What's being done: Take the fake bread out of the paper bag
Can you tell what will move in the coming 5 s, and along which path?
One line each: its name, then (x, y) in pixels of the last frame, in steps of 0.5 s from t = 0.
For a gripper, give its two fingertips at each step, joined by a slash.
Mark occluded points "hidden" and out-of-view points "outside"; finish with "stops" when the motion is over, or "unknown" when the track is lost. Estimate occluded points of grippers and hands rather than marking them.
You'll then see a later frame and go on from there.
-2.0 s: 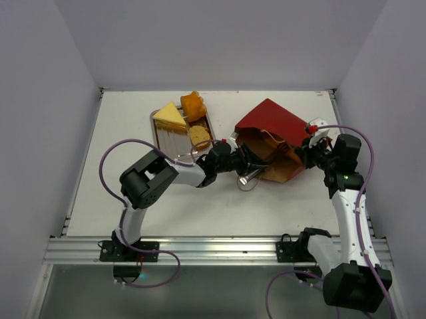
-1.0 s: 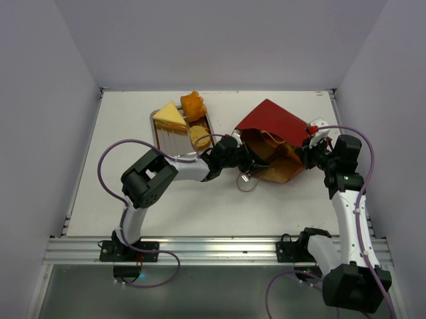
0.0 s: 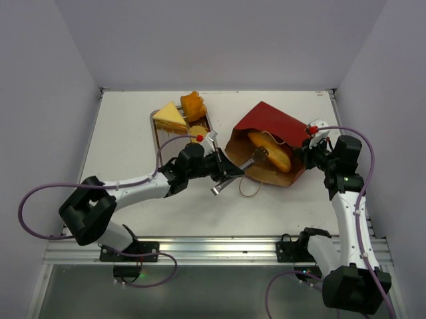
metal tongs: (240, 171) (224, 177) (192, 181) (172, 165) (152, 152) (152, 158) (150, 160) (147, 154) (147, 152) (148, 149) (162, 162)
short baguette roll: (270, 151) (257, 156) (228, 157) (198, 138) (170, 123) (173, 132) (173, 137) (171, 133) stops
robot's left gripper: (243, 173)/(243, 172) (228, 179)/(228, 179) (195, 183)/(195, 183) (176, 166)/(176, 165) (154, 152)/(154, 151) (155, 159)/(155, 159) (154, 161)/(154, 160) (150, 156)/(151, 153) (149, 156)/(151, 151) (147, 153)/(150, 147) (164, 163)/(167, 160)

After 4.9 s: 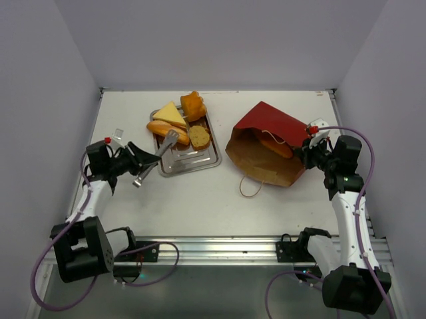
metal tongs: (156, 158) (190, 179) (237, 172) (250, 161) (251, 158) (251, 158) (252, 158) (252, 157) (255, 155) stops
robot's left gripper: (157, 162)/(160, 158) (192, 182)/(194, 180) (238, 175)/(242, 173) (251, 166)/(255, 161) (252, 163)/(257, 157) (252, 162)/(257, 157) (254, 163)/(258, 157) (253, 164)/(258, 158) (254, 163)/(259, 157) (258, 161)/(263, 156) (258, 162)/(261, 157)

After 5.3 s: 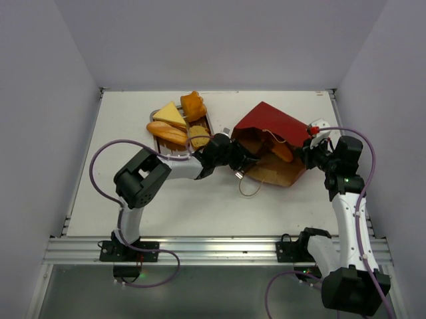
metal tongs: (255, 158) (252, 161) (246, 165) (237, 178) (221, 198) (199, 202) (184, 191) (175, 185) (174, 177) stops
long flat orange bread: (276, 146) (275, 146) (272, 148) (269, 159) (261, 180) (237, 178) (204, 163) (179, 160) (177, 153) (180, 150) (182, 150)
robot's left gripper: (256, 163)/(259, 159) (253, 164)/(256, 160) (247, 169)/(249, 165) (240, 180)/(242, 177) (222, 202)/(225, 201) (198, 205)/(200, 204) (180, 186)/(182, 182) (176, 187)/(177, 181) (175, 178)/(176, 173) (178, 177)/(178, 172) (178, 179)/(179, 171)

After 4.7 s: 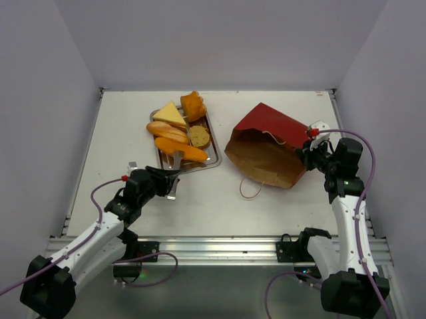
red paper bag: (268, 146) (268, 146) (268, 146) (268, 146) (265, 149) (263, 156) (259, 162) (260, 155) (264, 146) stops
metal tongs: (175, 175) (175, 175) (175, 177) (195, 180) (221, 182) (241, 186) (243, 190) (241, 190) (247, 183) (251, 176) (255, 171)
robot's left gripper: (178, 178)/(179, 171) (178, 179)/(179, 171) (178, 180)/(179, 174) (195, 184)/(196, 181) (222, 190)/(224, 189) (246, 187)/(248, 185) (244, 192)/(245, 190) (242, 194)/(243, 192) (249, 185)/(252, 181) (253, 178)/(257, 172) (256, 176)/(260, 170)
robot's right gripper: (296, 150)/(296, 150) (296, 150)/(296, 150) (296, 150)/(296, 150) (296, 150)/(296, 150) (290, 158)/(290, 158) (286, 165)/(287, 165) (281, 180)/(281, 179) (282, 165)/(282, 164) (283, 155)/(283, 155) stops

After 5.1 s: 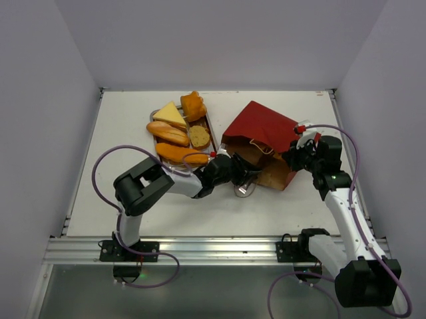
metal tongs: (256, 170) (260, 165) (256, 162) (245, 167) (233, 177) (225, 191) (205, 201) (185, 177) (172, 153) stops
braided bread loaf: (271, 146) (272, 144) (271, 143) (267, 145) (259, 153) (258, 166) (247, 177) (213, 145) (190, 124) (190, 124) (187, 126)
robot's left gripper: (257, 176)/(261, 169) (261, 171)/(264, 167) (259, 168)/(261, 165) (249, 169)/(250, 166) (235, 178)/(237, 176) (228, 193)/(230, 191) (207, 209)/(209, 209) (188, 184)/(191, 183) (175, 155)/(177, 153) (173, 150)/(175, 148) (171, 152)/(173, 149)

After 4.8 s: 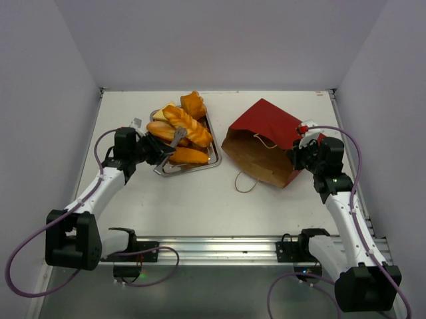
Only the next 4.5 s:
red paper bag: (269, 144) (269, 144) (269, 144) (269, 143) (271, 140) (269, 123) (271, 115) (275, 120) stops
metal tongs: (170, 151) (169, 151) (168, 148) (168, 152) (187, 175) (198, 189) (206, 192) (210, 193) stops
robot's left gripper: (172, 152)/(174, 150) (170, 154)/(174, 151) (168, 154)/(174, 148) (167, 153)/(171, 150) (190, 179)/(192, 180) (200, 196)/(202, 197) (200, 191)/(211, 196) (199, 188)/(216, 196) (193, 167)/(214, 176) (174, 161)/(198, 168)
robot's right gripper: (287, 152)/(288, 152) (287, 152)/(288, 152) (287, 152)/(288, 152) (288, 152)/(288, 152) (293, 147)/(293, 147) (302, 123)/(303, 123) (299, 115)/(299, 115) (300, 126)/(300, 126) (298, 122)/(308, 130) (312, 110)/(337, 118)

